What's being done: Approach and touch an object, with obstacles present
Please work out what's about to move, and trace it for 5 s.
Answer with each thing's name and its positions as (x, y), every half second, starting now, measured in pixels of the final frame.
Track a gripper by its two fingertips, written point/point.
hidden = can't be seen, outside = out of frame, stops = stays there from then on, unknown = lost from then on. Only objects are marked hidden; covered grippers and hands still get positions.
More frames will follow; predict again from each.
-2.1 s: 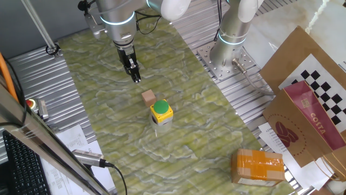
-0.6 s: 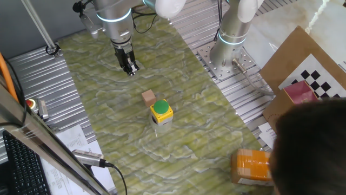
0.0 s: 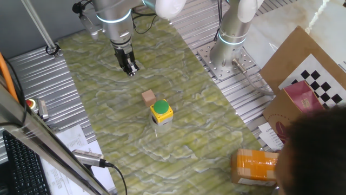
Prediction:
gripper: (130, 75)/(130, 75) (130, 75)/(130, 75) (129, 77)/(129, 77) (130, 83)/(130, 83) (132, 95)/(132, 95) (137, 110)/(137, 110) (141, 117)/(141, 117) (141, 117)/(141, 117) (141, 117)/(141, 117) (145, 118)/(145, 118) (164, 128)/(164, 128)

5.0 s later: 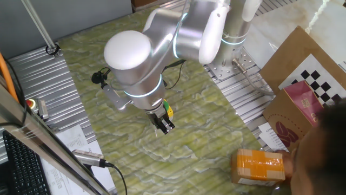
gripper: (164, 128)/(164, 128) (163, 127)/(163, 127) (168, 130)/(168, 130) (179, 134)/(179, 134) (182, 134)/(182, 134) (182, 133)/(182, 133) (182, 134)/(182, 134) (181, 134)/(181, 134) (176, 143)/(176, 143) stops

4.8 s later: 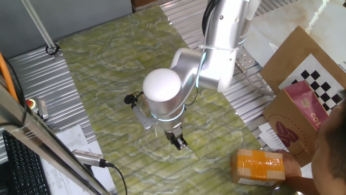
gripper: (177, 143)/(177, 143) (176, 146)/(176, 146) (173, 150)/(173, 150) (162, 148)/(162, 148) (152, 142)/(152, 142) (145, 134)/(145, 134) (139, 125)/(139, 125) (139, 125)/(139, 125) (133, 120)/(133, 120) (129, 109)/(129, 109) (136, 100)/(136, 100)

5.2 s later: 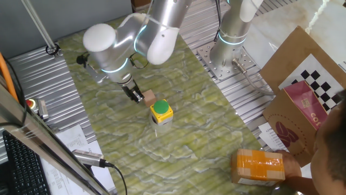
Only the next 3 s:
gripper: (137, 99)/(137, 99) (142, 99)/(142, 99) (140, 100)/(140, 100) (131, 101)/(131, 101) (128, 95)/(128, 95) stops

